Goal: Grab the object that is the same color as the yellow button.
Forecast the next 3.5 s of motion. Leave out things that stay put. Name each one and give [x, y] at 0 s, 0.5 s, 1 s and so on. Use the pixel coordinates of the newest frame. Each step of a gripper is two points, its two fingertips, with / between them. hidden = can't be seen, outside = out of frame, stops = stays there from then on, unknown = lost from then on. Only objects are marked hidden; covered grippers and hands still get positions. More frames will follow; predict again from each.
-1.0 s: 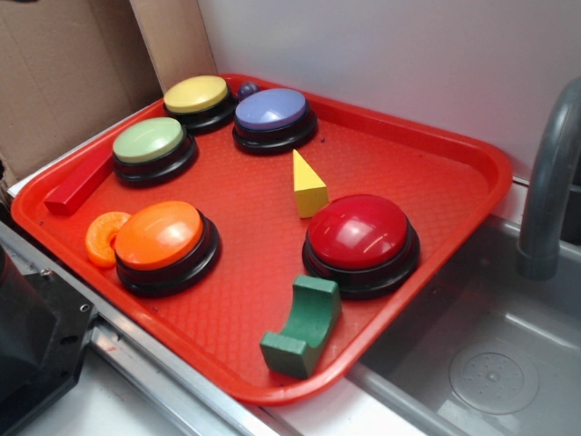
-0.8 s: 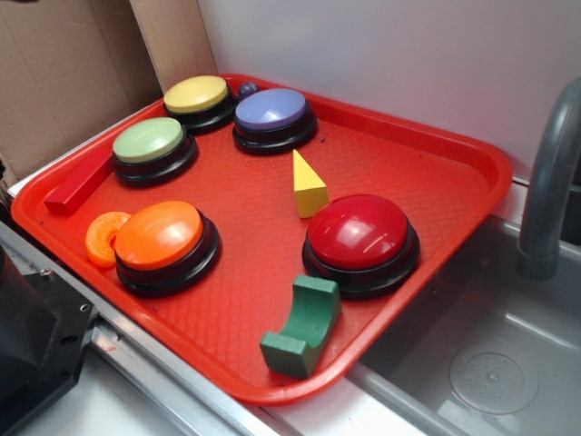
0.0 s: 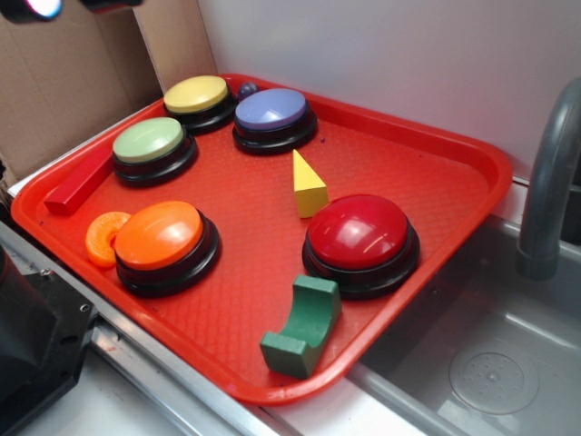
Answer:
yellow triangular block: [309, 186] [309, 186] [309, 186] [309, 186] [306, 187] [292, 172] [243, 80] [188, 4]
robot's right gripper: [63, 23]/[130, 9] [197, 86]/[277, 59] [268, 163]/[341, 145] [283, 202]/[352, 186] [295, 212]/[354, 200] [291, 209]/[333, 204] [237, 93]/[279, 96] outside

